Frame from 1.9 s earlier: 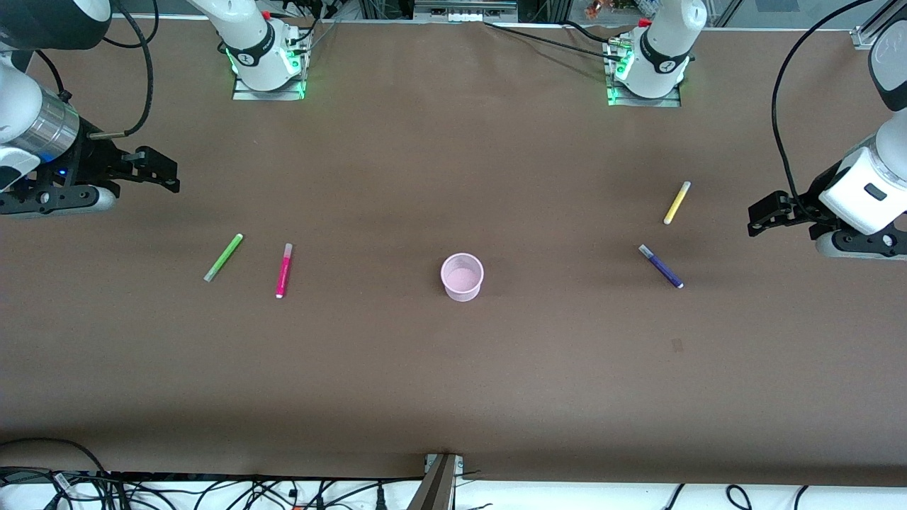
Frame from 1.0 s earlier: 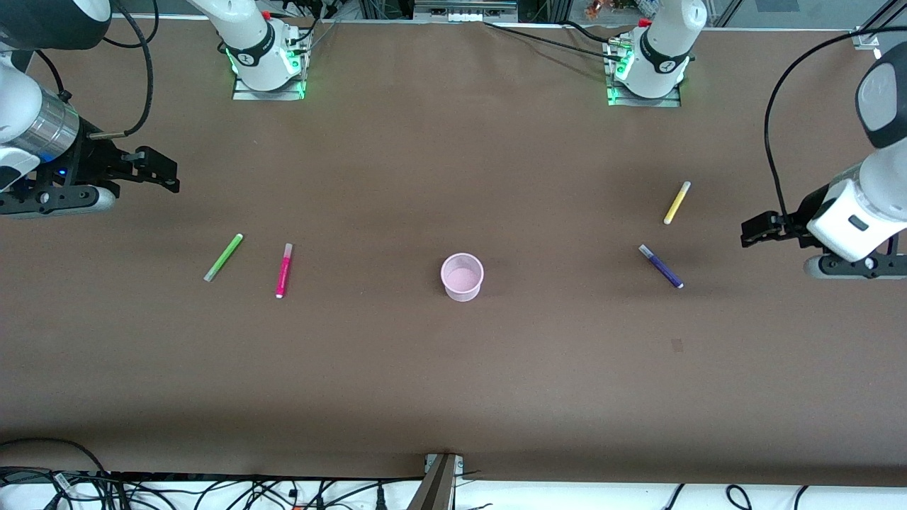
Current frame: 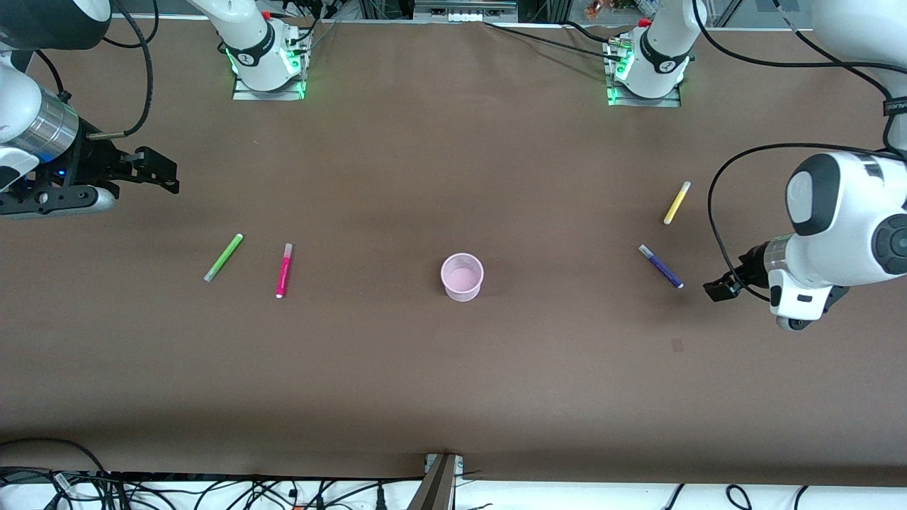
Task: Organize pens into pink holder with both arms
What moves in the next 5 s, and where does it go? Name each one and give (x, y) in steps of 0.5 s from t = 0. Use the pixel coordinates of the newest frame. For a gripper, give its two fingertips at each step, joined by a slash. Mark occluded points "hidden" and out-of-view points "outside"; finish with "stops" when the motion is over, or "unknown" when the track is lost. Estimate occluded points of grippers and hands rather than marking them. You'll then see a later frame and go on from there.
purple pen: (660, 266) (660, 266) (660, 266) (660, 266) (660, 266) (660, 266) (658, 269) (657, 274) (639, 274) (564, 274) (509, 283)
robot's left gripper: (707, 287)/(739, 261) (692, 296)/(714, 265) (679, 297)/(698, 266) (670, 297)/(684, 275) (665, 296)/(678, 275) (666, 292)/(676, 277) (667, 290)/(675, 279) (675, 293)/(679, 288) (663, 299)/(667, 292) (584, 291)/(588, 284) (532, 302)/(537, 295)
robot's right gripper: (120, 194)/(175, 189) (120, 194)/(175, 189) (120, 194)/(175, 189) (120, 194)/(175, 189) (122, 191)/(176, 187) (120, 192)/(174, 187) (122, 196)/(176, 192) (139, 230)/(190, 225) (185, 255)/(231, 248) (235, 274)/(273, 272) (253, 279)/(285, 280)

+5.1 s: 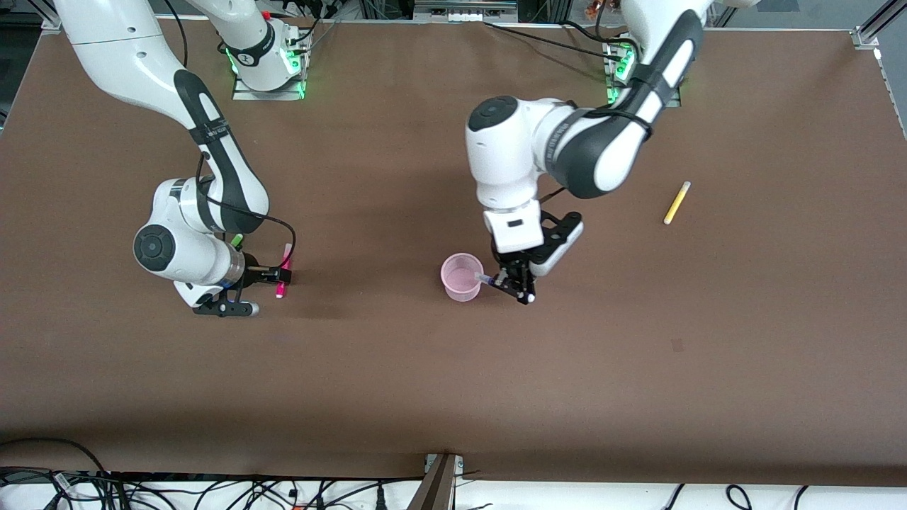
purple pen: (499, 285) (482, 283) (476, 283) (471, 281) (465, 280) stops
pink pen: (283, 271) (283, 271) (283, 271) (283, 271) (283, 273) (281, 277) (291, 279) (356, 265) (415, 264) (440, 280) (452, 290)
robot's left gripper: (522, 301)/(528, 295) (499, 298)/(505, 293) (487, 297)/(494, 293) (484, 296)/(491, 292) (477, 300)/(498, 286) (494, 316)/(530, 291) (577, 308)/(622, 284) (667, 291)/(719, 280) (713, 271)/(768, 268) (733, 255)/(788, 254) (729, 242)/(784, 245)
robot's right gripper: (255, 279)/(286, 280) (266, 277)/(292, 279) (271, 276)/(290, 277) (277, 278)/(284, 278) (277, 279)/(284, 279) (275, 285)/(281, 285) (277, 290)/(284, 289) (364, 263)/(371, 261) (414, 262)/(422, 260) (442, 291)/(450, 290) (453, 294)/(461, 293)

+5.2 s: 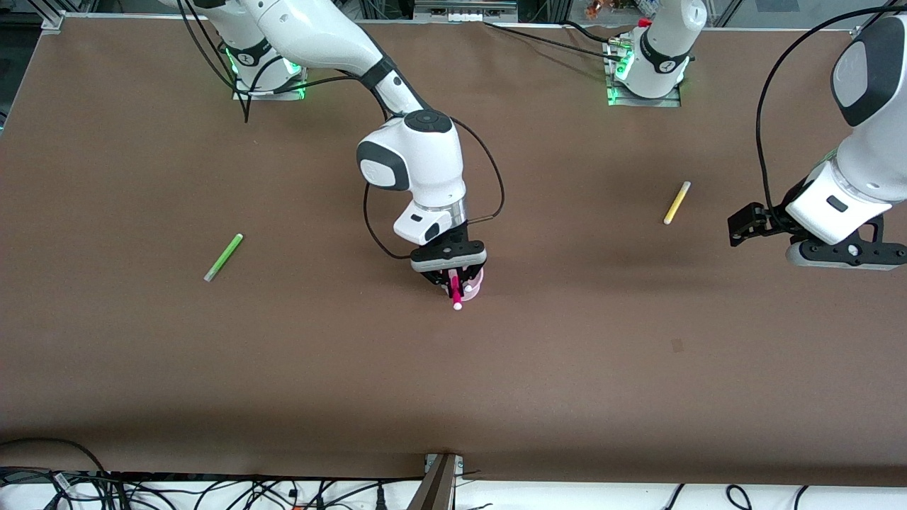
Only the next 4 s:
robot's right gripper: (452, 295)/(460, 294) (450, 298)/(458, 297) (456, 292)/(463, 291) (446, 292)/(467, 289) (423, 290)/(467, 287) (359, 268)/(409, 265) (213, 221)/(267, 216) (133, 168)/(188, 161) unknown

